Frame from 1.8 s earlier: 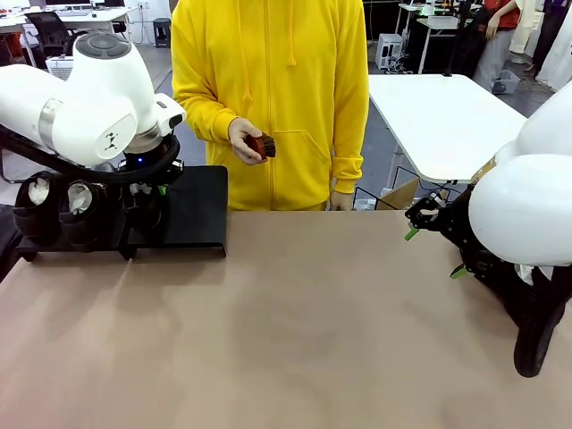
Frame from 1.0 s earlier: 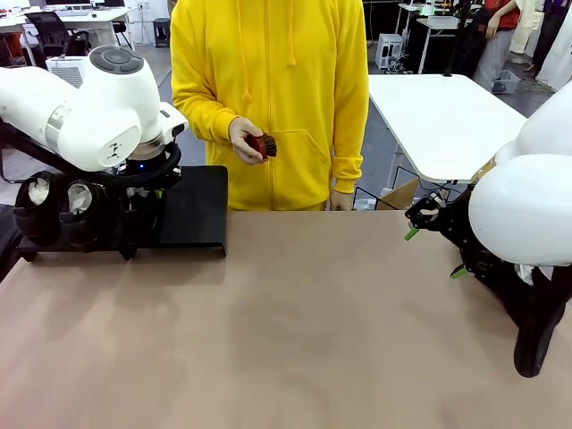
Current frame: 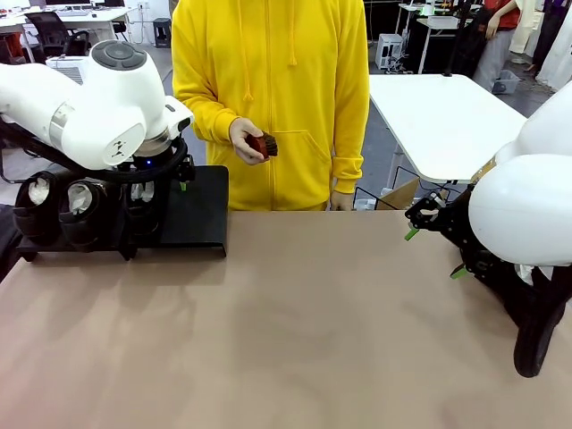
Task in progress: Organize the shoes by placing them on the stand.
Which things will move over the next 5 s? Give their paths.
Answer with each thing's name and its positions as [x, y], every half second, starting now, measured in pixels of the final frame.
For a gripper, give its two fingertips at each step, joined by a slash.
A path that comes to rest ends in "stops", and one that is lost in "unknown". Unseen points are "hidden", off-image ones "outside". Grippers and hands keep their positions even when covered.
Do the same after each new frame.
robot's left gripper: [183, 188]/[146, 187] [184, 192]/[145, 190] [194, 191]/[155, 189] [229, 197]/[187, 191] [223, 263]/[183, 257] [208, 259]/[167, 259] [213, 266]/[172, 265] stops
robot's right gripper: [451, 274]/[411, 238] [451, 274]/[411, 238] [451, 274]/[411, 238] [451, 274]/[411, 238] [457, 279]/[410, 250] [498, 273]/[445, 263] [501, 282]/[448, 276] [559, 301]/[516, 310] [544, 286]/[513, 302] [523, 274]/[478, 279] [525, 284]/[480, 288]

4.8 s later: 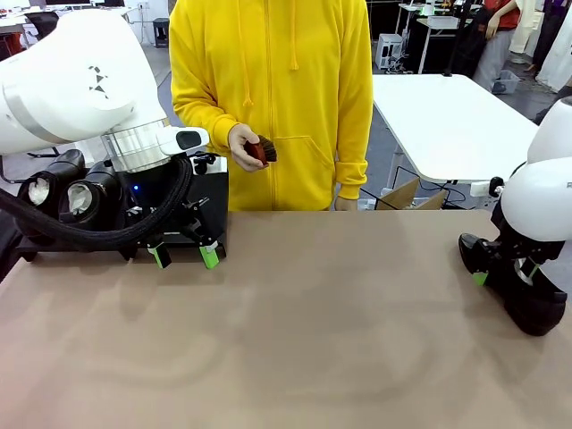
black leather shoe: [515, 284] [515, 284] [515, 284] [515, 284] [515, 284] [516, 284] [521, 278] [458, 291] [395, 303] [364, 308] [343, 322]
robot's right gripper: [524, 276]/[479, 281] [526, 285]/[481, 290] [523, 285]/[479, 290] [522, 284]/[478, 288] [516, 287]/[484, 290] [511, 286]/[501, 287] [512, 281]/[510, 281] [461, 241]/[459, 241] [375, 297]/[373, 297] [347, 308]/[344, 308] [345, 308]/[322, 306]

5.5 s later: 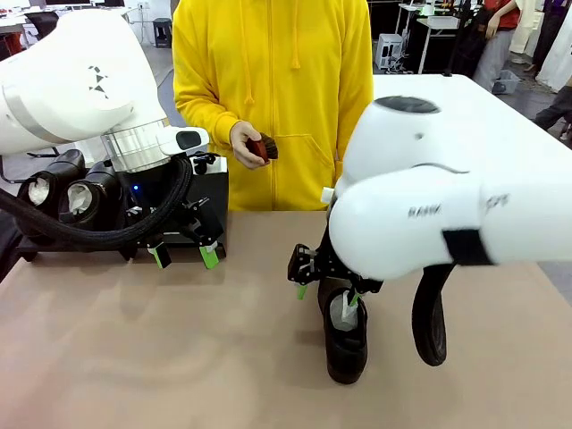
robot's left gripper: [212, 266]/[170, 264] [212, 266]/[170, 264] [212, 266]/[170, 264] [212, 266]/[170, 264] [274, 300]/[225, 292] [310, 292]/[259, 294] [322, 298]/[273, 298] [336, 307]/[287, 306] [333, 317]/[285, 315] [339, 326]/[293, 323] [333, 328]/[304, 326]
robot's right gripper: [347, 302]/[302, 293] [353, 306]/[304, 298] [353, 306]/[304, 297] [370, 288]/[320, 278] [505, 265]/[453, 234] [517, 268]/[466, 235] stops

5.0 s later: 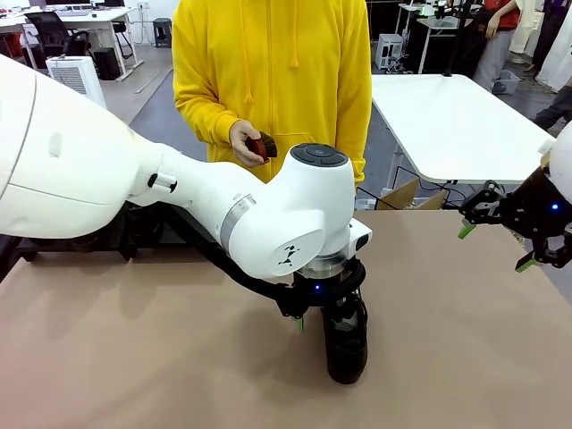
black leather shoe: [343, 322] [343, 322] [335, 316] [258, 238] [204, 186] [190, 184] [186, 190] [188, 194] stops
robot's left gripper: [333, 328]/[304, 326] [328, 332]/[323, 332] [321, 329]/[319, 329] [252, 261]/[250, 261] [186, 200]/[184, 200] [171, 190]/[169, 191] [177, 198]/[175, 198] [181, 199]/[175, 200] [194, 188]/[167, 191] [208, 186]/[165, 190] [206, 190]/[162, 194]

